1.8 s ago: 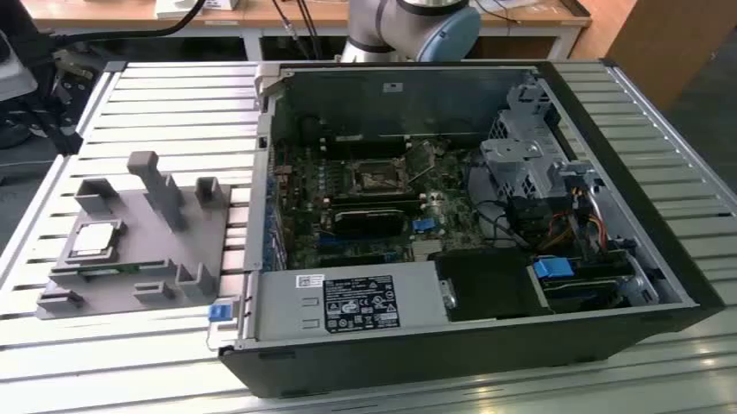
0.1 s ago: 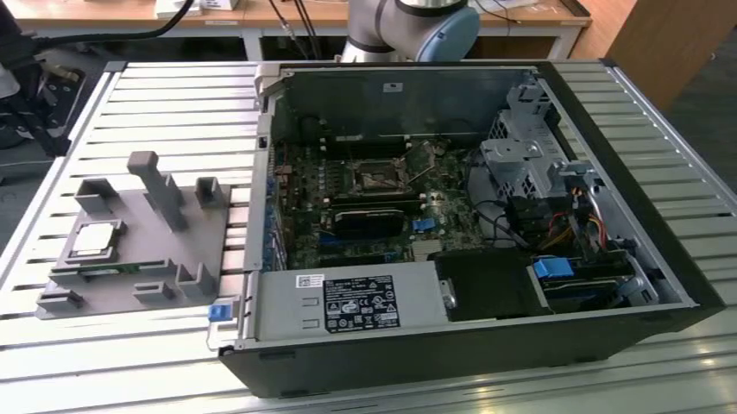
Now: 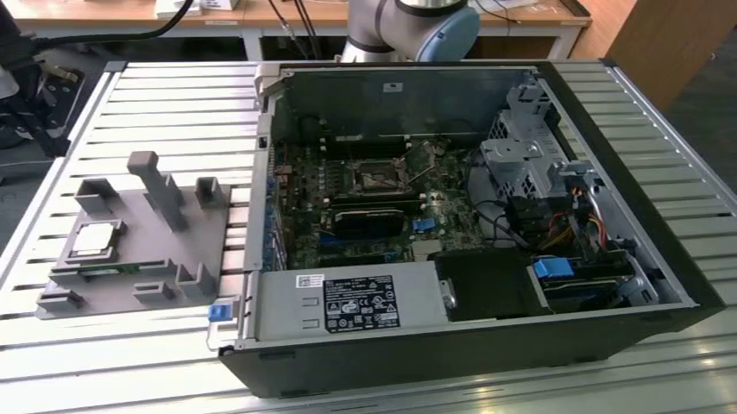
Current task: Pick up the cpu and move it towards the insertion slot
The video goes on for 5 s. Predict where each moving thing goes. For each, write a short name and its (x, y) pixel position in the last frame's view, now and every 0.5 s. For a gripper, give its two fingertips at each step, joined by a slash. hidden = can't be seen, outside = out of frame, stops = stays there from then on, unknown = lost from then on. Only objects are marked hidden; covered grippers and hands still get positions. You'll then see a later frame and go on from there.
gripper: (59, 150)/(58, 150) (58, 152)/(57, 152) (57, 153)/(57, 153) (64, 158)/(54, 158) (76, 162)/(48, 163) (82, 163)/(34, 166) (81, 165)/(27, 168) (78, 167)/(25, 170) (77, 167)/(17, 171) (70, 170)/(10, 174) (67, 173)/(7, 177)

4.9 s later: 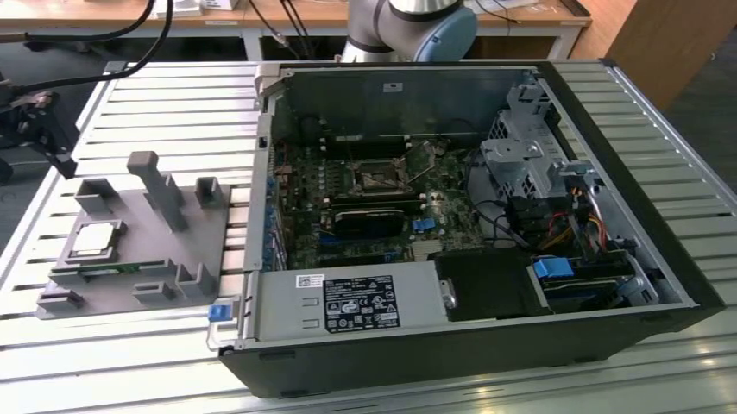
gripper: (67, 172)/(7, 176) (69, 175)/(9, 179) (70, 177)/(11, 181) (71, 178)/(13, 182) (73, 180)/(14, 184) (74, 182)/(16, 186) (75, 184)/(17, 188) (76, 187)/(19, 191) (77, 189)/(20, 193) stops

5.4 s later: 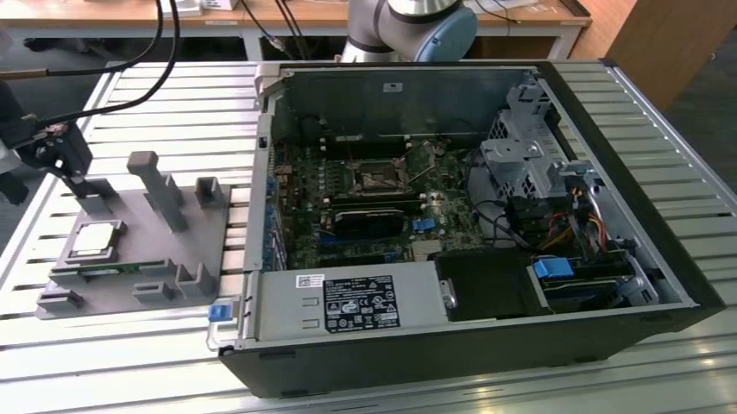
gripper: (80, 192)/(23, 197) (81, 194)/(24, 198) (82, 195)/(26, 199) (83, 197)/(27, 201) (85, 200)/(30, 204) (87, 202)/(32, 207) (89, 204)/(34, 208) (90, 206)/(36, 210) stops

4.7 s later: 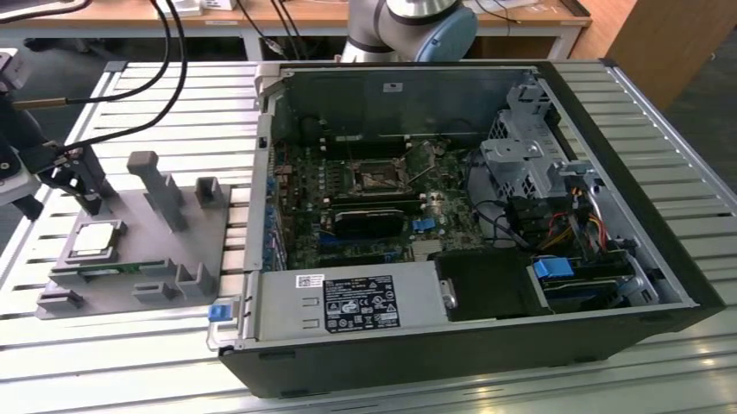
gripper: (93, 209)/(39, 213) (93, 210)/(40, 214) (94, 211)/(41, 215) (95, 211)/(42, 216) (96, 212)/(43, 217) (97, 214)/(44, 218) (98, 215)/(45, 219) (99, 216)/(47, 220) (101, 219)/(49, 223) (103, 222)/(52, 226) (105, 223)/(53, 228)

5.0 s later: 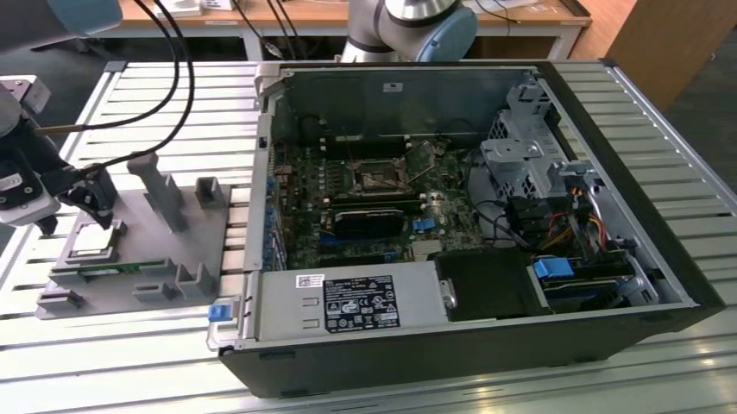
gripper: (105, 223)/(53, 228) (106, 224)/(55, 229) (107, 226)/(56, 230) (108, 228)/(58, 233) (110, 230)/(60, 234) (111, 232)/(62, 236) (113, 233)/(63, 238) (114, 235)/(65, 239) stops

